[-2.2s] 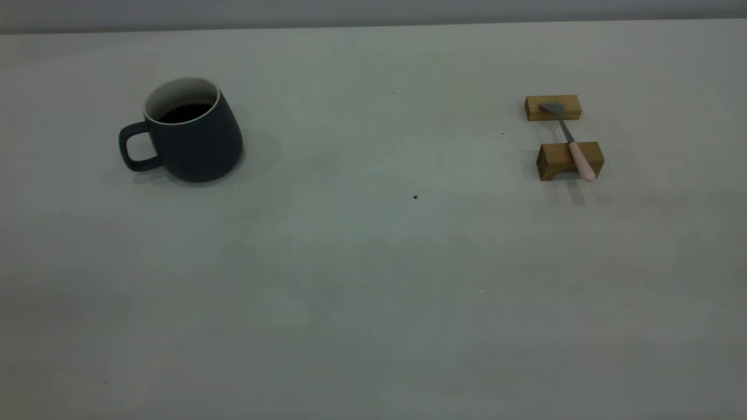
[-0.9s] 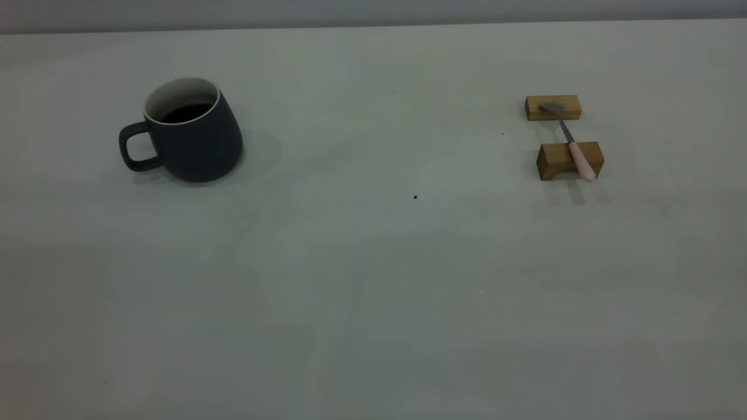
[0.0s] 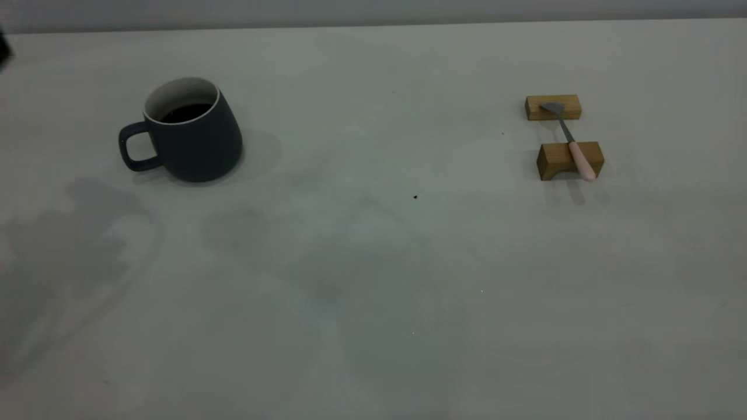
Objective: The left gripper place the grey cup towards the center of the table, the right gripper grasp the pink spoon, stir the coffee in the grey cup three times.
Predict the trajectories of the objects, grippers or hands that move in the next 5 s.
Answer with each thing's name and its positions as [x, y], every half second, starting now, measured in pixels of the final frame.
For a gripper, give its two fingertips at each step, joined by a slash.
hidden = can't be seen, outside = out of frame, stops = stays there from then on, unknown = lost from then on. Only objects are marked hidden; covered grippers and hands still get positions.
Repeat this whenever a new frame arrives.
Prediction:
dark grey coffee cup: [186, 131] [186, 131] [186, 130] [205, 126] [269, 124] [335, 129] [362, 139] [372, 142] stops
robot's left gripper: outside/[1, 65] [51, 82]/[91, 111] [120, 122]/[143, 150] [149, 136]/[155, 146] [222, 126]/[227, 137] [312, 137]/[315, 149] [327, 138]/[337, 170] outside outside outside outside

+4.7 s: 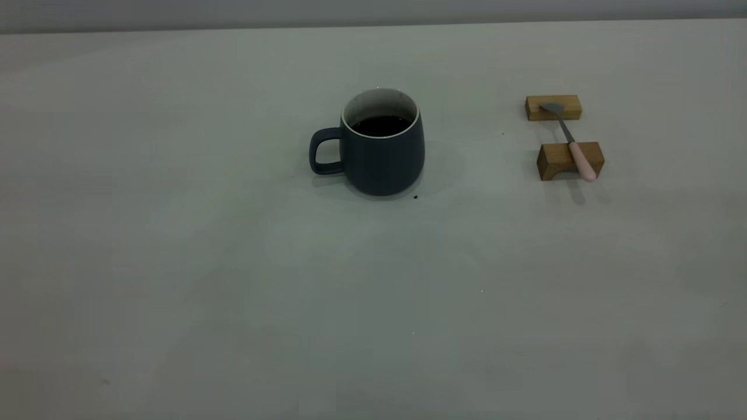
robot's right gripper: outside outside outside outside outside outside [732, 74]/outside [594, 147]/[652, 136] [556, 172]/[605, 160] [564, 175]/[610, 162] [574, 186]/[610, 175]

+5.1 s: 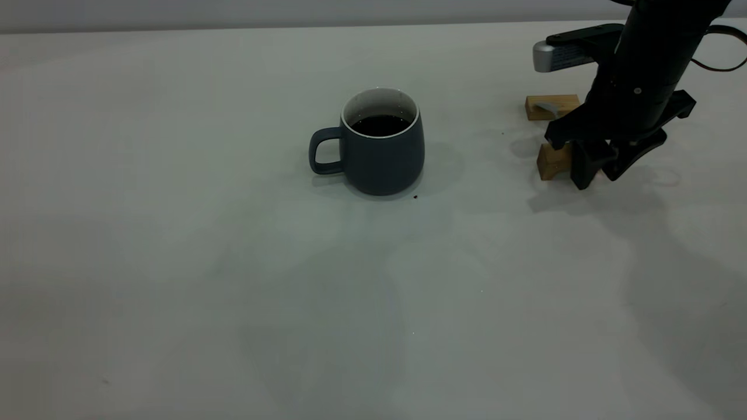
pink-handled spoon: [573, 140] [577, 62] hidden [376, 6] [373, 68] [364, 106] [389, 97] [383, 97] [376, 97] [383, 100] [368, 100]
robot's right gripper: [578, 185]/[606, 176] [591, 103]/[602, 101] outside outside outside [336, 51]/[332, 58] [363, 40]/[361, 48] [338, 38]/[335, 44] [360, 46]/[358, 53] [347, 45]/[345, 54] [345, 47]/[342, 53]

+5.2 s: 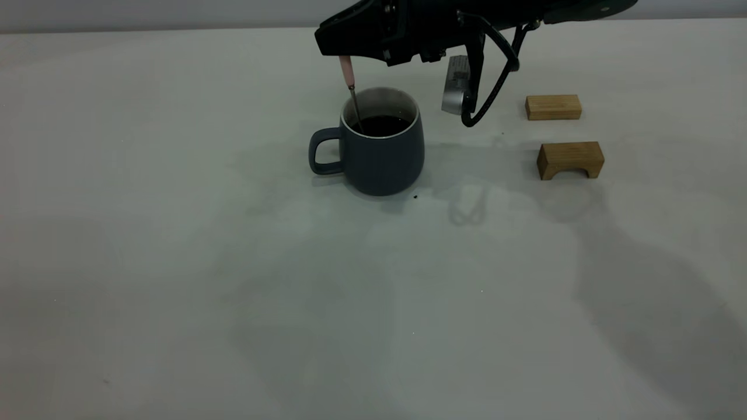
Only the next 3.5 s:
robot's right gripper: [333, 38]/[330, 43] [362, 69]/[362, 77] [361, 64]/[363, 91] outside outside outside outside outside

